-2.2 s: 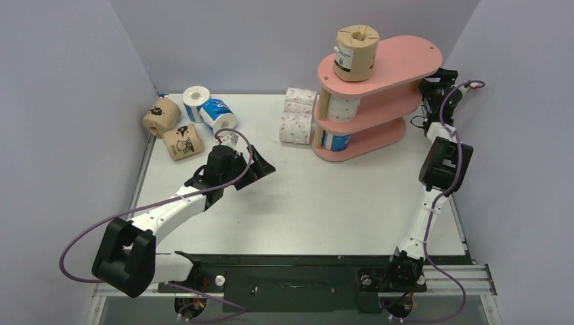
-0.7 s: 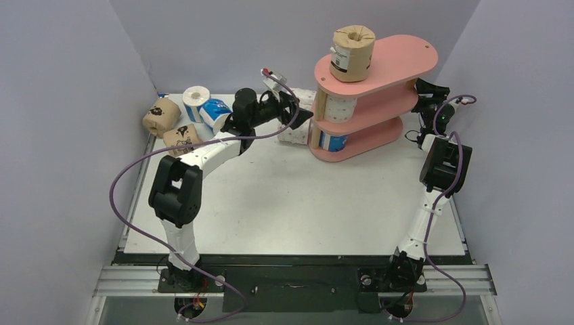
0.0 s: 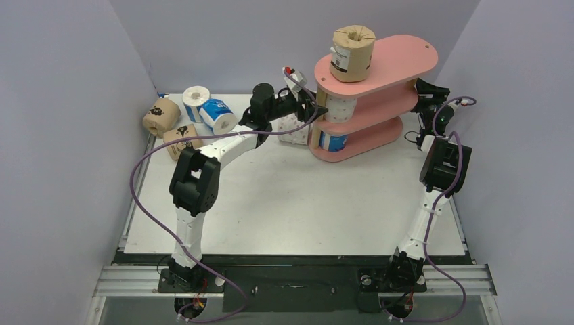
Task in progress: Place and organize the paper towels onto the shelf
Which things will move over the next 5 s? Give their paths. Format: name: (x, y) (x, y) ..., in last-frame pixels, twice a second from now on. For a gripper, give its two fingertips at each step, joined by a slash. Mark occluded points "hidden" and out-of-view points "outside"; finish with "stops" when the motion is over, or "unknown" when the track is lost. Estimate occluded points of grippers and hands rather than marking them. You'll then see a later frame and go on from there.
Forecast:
pink three-tier shelf: (371, 98) (371, 98) (368, 100) (354, 102) (339, 104) stops
brown-wrapped paper roll: (352, 53) (352, 53) (347, 56) (330, 59) (311, 59) (306, 54) (305, 48) stops
white dotted paper roll: (341, 104) (341, 104) (336, 106) (321, 109) (305, 109) (300, 103) (300, 97) stops
blue-wrapped paper roll: (334, 137) (334, 137) (330, 139) (318, 143) (304, 142) (299, 138) (298, 132) stops
white dotted paper roll: (294, 128) (294, 128) (291, 129) (281, 130) (269, 127) (265, 122) (263, 118) stops
robot's left gripper: (320, 98)/(327, 108) (322, 101)/(325, 106) (317, 103)/(320, 108) (302, 106)/(305, 111) (283, 104)/(286, 109) (278, 97)/(282, 101) (279, 88)/(283, 92) (255, 99)/(269, 106) (220, 93)/(241, 92) (223, 113)/(240, 100) (199, 138)/(220, 125)
robot's right gripper: (415, 79)/(410, 91) (414, 82)/(408, 94) (412, 86)/(407, 97) (403, 91)/(398, 105) (402, 92)/(398, 106) (407, 72)/(405, 81) (402, 88)/(399, 99) (414, 86)/(411, 100) (411, 109)/(415, 129) (396, 153)/(406, 175) (364, 185)/(384, 199)

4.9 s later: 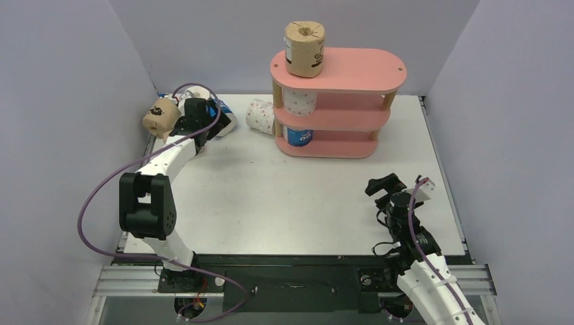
blue-wrapped paper roll: (218, 116) (218, 116) (218, 116) (218, 116) (218, 116) (214, 114) (212, 116) (217, 113) (237, 122) (275, 186) (286, 200)
robot's left gripper: (208, 135)/(227, 120) (202, 123)/(229, 122) (210, 119)/(232, 129) (203, 118)/(224, 129) (206, 116)/(225, 126) (207, 110)/(223, 118) (210, 115)/(218, 119) (205, 112)/(215, 115) (217, 122)/(229, 121) (258, 187)/(267, 188) (269, 196)/(278, 196)
robot's right gripper: (371, 181)/(389, 197) (351, 196)/(373, 207) (347, 197)/(369, 206) (346, 197)/(367, 205) (346, 197)/(367, 206) (346, 198)/(367, 206) (346, 198)/(367, 206) (345, 197)/(367, 205) (341, 198)/(362, 204) (330, 199)/(357, 202) (336, 191)/(362, 198)

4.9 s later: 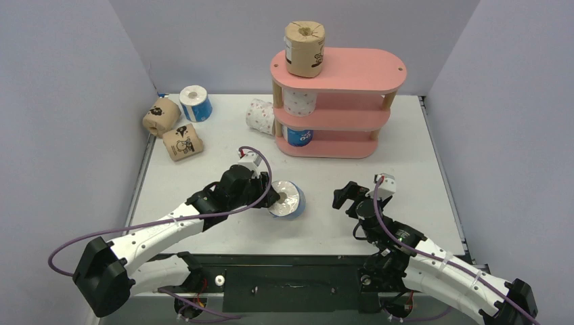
blue-wrapped paper roll: (286, 199) (284, 203) (284, 204) (284, 205) (284, 205) (284, 205) (293, 200) (337, 163) (338, 156) (340, 150) (339, 147)
robot's left gripper: (269, 195)/(278, 196) (268, 197)/(281, 198) (263, 188)/(286, 190) (231, 187)/(254, 178) (225, 194)/(247, 184) (226, 195)/(247, 186) (225, 197)/(247, 187) (227, 198)/(248, 188) stops
robot's right gripper: (335, 191)/(361, 199) (334, 193)/(360, 199) (332, 188)/(358, 193) (294, 197)/(317, 196) (286, 200)/(307, 199) (286, 199)/(301, 198) (297, 191)/(308, 192) (345, 160)/(355, 167) (351, 154)/(359, 163) (350, 143)/(357, 152) (349, 138)/(356, 147)

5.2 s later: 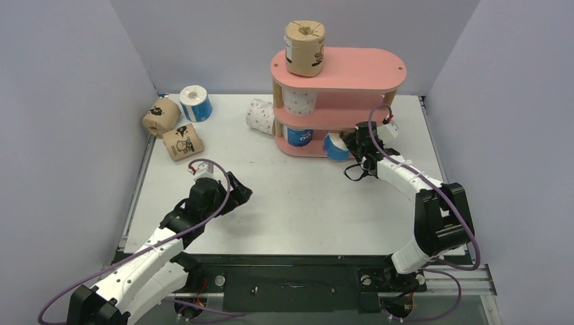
blue-wrapped paper roll: (338, 146) (338, 145) (337, 145) (337, 144) (335, 142) (335, 142) (336, 141) (336, 141) (331, 138) stops
robot's right gripper: (348, 138)/(355, 147) (346, 136)/(353, 145) (343, 135)/(354, 148) (343, 132)/(353, 145) (342, 131)/(349, 142) (347, 130)/(354, 141) (361, 152)/(363, 156) (353, 149)/(353, 151) (346, 139)/(346, 141) (344, 137)/(345, 139) (336, 152)/(337, 153)

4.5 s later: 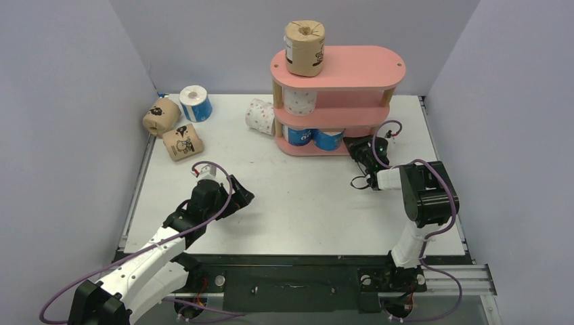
robot's left gripper: (232, 205)/(252, 195) (232, 205)/(252, 194) (231, 204)/(251, 194) (231, 204)/(251, 194) (230, 204)/(250, 194) (216, 191)/(238, 178) (179, 175)/(193, 153) (155, 164)/(164, 141) (157, 153)/(167, 133) (174, 152)/(183, 134) (177, 154)/(187, 136)
robot's right gripper: (344, 138)/(345, 139) (335, 152)/(336, 153) (331, 146)/(331, 147) (330, 141)/(330, 142) (332, 148)/(333, 151) (325, 168)/(343, 174) (328, 200)/(349, 204) stops

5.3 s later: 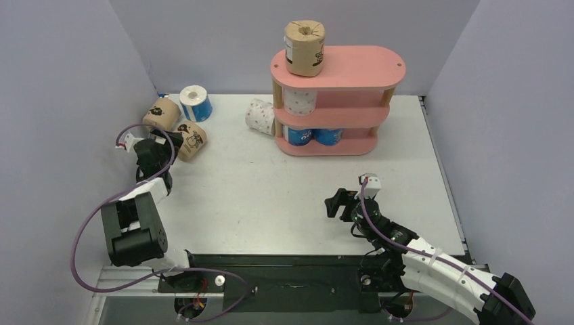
brown-wrapped paper roll: (187, 141) (187, 140) (187, 139) (188, 139) (188, 139) (190, 139) (195, 139) (256, 156) (290, 184) (301, 197) (306, 207)
robot's left gripper: (169, 153)/(179, 134) (176, 156)/(185, 137) (179, 149)/(187, 133) (178, 149)/(186, 132) (183, 146)/(188, 134) (185, 139)/(187, 134) (191, 137)/(194, 132) (254, 158)/(261, 159) (295, 190)/(300, 195) (304, 204)/(308, 209) (305, 203)/(314, 218)
robot's right gripper: (326, 200)/(347, 200) (327, 200)/(348, 200) (328, 199)/(349, 200) (328, 199)/(349, 200) (328, 199)/(349, 200) (328, 199)/(349, 200) (328, 198)/(349, 200) (330, 200)/(351, 201) (342, 187)/(367, 196) (348, 185)/(372, 196) (348, 186)/(372, 197)

